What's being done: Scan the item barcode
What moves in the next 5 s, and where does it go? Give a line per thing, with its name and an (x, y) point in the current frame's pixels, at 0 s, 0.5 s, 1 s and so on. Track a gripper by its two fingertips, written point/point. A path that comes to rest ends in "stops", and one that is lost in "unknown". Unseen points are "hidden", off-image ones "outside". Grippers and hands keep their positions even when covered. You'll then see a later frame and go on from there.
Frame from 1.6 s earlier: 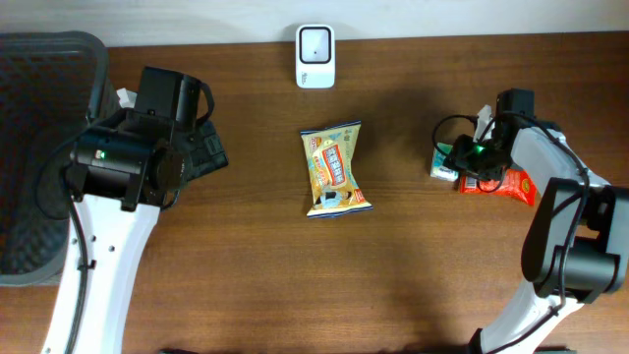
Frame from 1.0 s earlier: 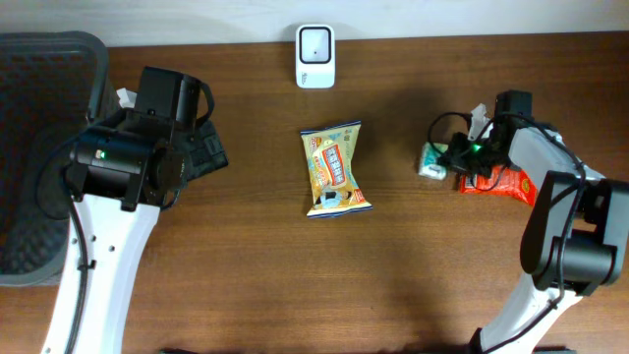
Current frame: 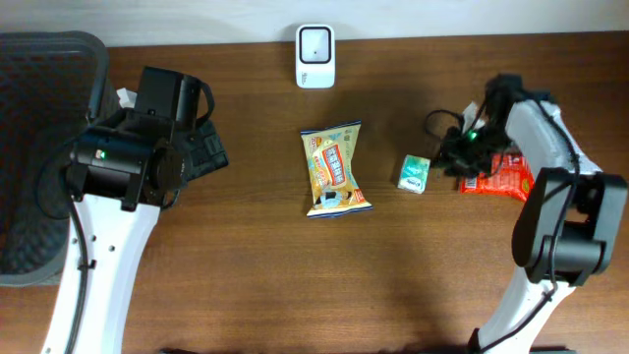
small teal tissue pack: (414, 174) (413, 175) (413, 175) (380, 169) (382, 172) (392, 176) (371, 166) (322, 168) (323, 120) hidden hidden
robot's right gripper: (431, 166)/(442, 172) (402, 164)/(419, 164) (401, 171)/(412, 172) (359, 150)/(359, 150) (402, 169)/(403, 170) (408, 169)/(422, 174) (387, 174)/(387, 174) (338, 156)/(338, 156) (335, 117)/(336, 117) (331, 35)/(331, 34) (333, 35)/(333, 34)

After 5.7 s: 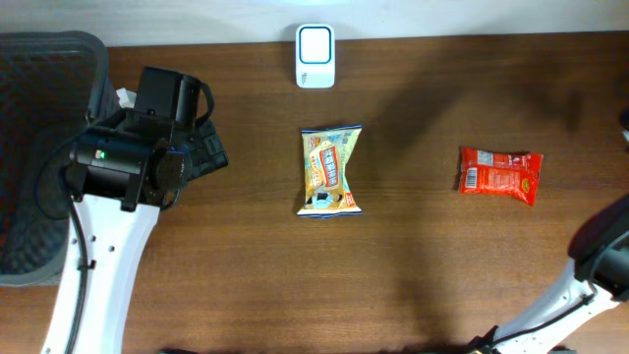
red snack packet: (500, 175) (500, 175) (500, 175) (492, 171) (479, 164) (438, 169) (396, 173) (384, 174) (439, 159) (455, 176) (436, 175)
robot's right gripper: outside outside (539, 120)/(558, 151) (462, 170)/(491, 191) (432, 114)/(470, 123) (461, 147)/(484, 156) (379, 155)/(410, 156) (385, 172)/(405, 176) (445, 139)/(446, 139) (463, 166)/(464, 166) (384, 155)/(430, 155)

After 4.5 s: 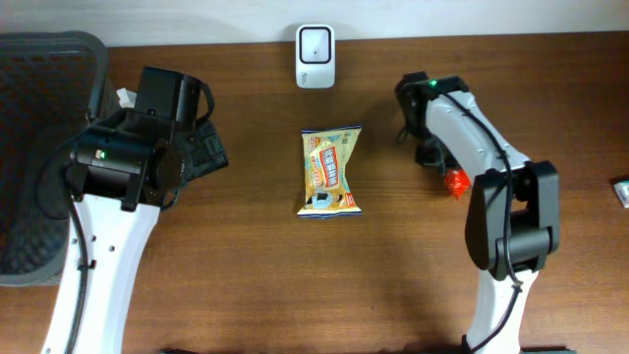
red snack packet: (455, 178) (435, 175) (415, 172) (389, 148) (383, 122) (376, 112) (347, 107) (332, 104) (335, 102) (422, 109) (522, 116)
robot's right gripper: (457, 167)/(458, 167) (389, 154)/(434, 154) (408, 173)/(424, 173) (381, 153)/(382, 153) (389, 120)/(389, 120) (375, 105)/(375, 105) (339, 66)/(365, 72) (323, 108)/(348, 104) (340, 109)/(340, 109) (321, 29)/(321, 29) (389, 4)/(389, 4)

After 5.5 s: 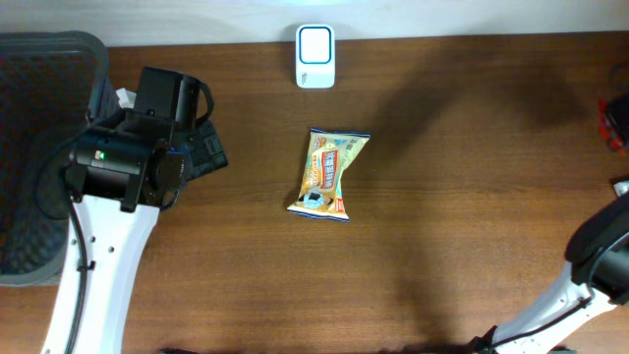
red snack packet: (615, 123) (612, 174) hidden (611, 174) stops
yellow snack bag: (327, 174) (327, 174) (327, 174) (323, 176) (354, 180) (359, 179) (404, 166) (404, 172) (390, 183) (389, 189) (392, 196)
robot's right gripper: (626, 130)/(626, 130) outside (389, 127)/(424, 138) (317, 193)/(334, 193) (367, 184)/(369, 184) (355, 179)/(380, 177) (426, 150)/(426, 150) (382, 182)/(384, 182) (387, 165)/(388, 165) (417, 165)/(417, 165) (399, 220)/(399, 220)

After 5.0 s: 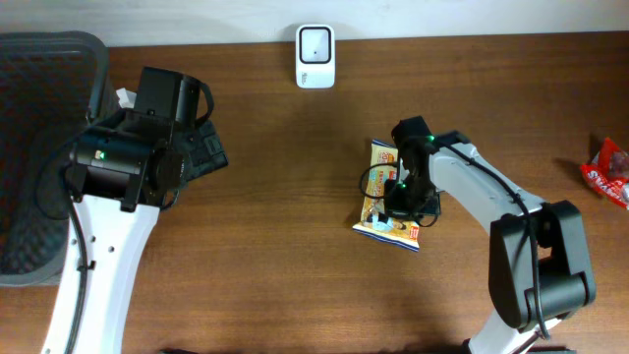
yellow snack bag: (392, 196) (392, 196) (392, 196) (392, 196) (389, 192) (378, 180) (359, 157) (355, 158) (351, 123) (336, 73) (330, 56)
robot's right gripper: (399, 220)/(399, 220) (391, 212)/(391, 212) (384, 172)/(384, 172) (387, 171)/(408, 173) (374, 193)/(409, 199) (372, 160)/(372, 160) (351, 143)/(351, 143) (350, 162)/(350, 162) (353, 151)/(353, 151) (333, 52)/(333, 53) (308, 67)/(308, 67)

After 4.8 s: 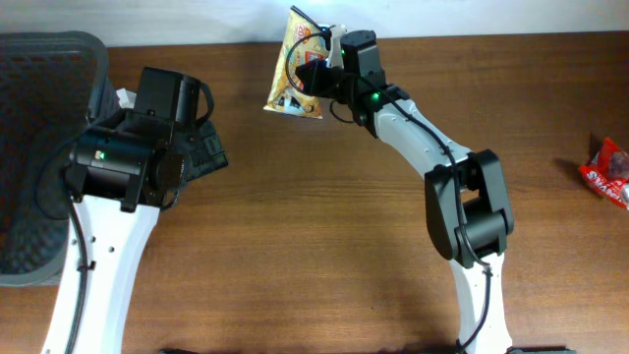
red snack packet: (611, 174) (611, 174) (611, 177) (611, 179) (614, 179) (622, 177) (623, 173) stops
yellow snack bag: (302, 65) (371, 43) (491, 124) (563, 173) (566, 167) (576, 152) (577, 156) stops
robot's right gripper: (299, 70)/(300, 70) (379, 34)/(379, 34) (586, 128)/(597, 137) (561, 134)/(568, 141) (559, 195)/(562, 198) (596, 152)/(598, 153) (577, 180)/(577, 180) (553, 122)/(597, 155) (492, 154)/(540, 167) (492, 153)/(540, 167) (490, 237)/(544, 253)

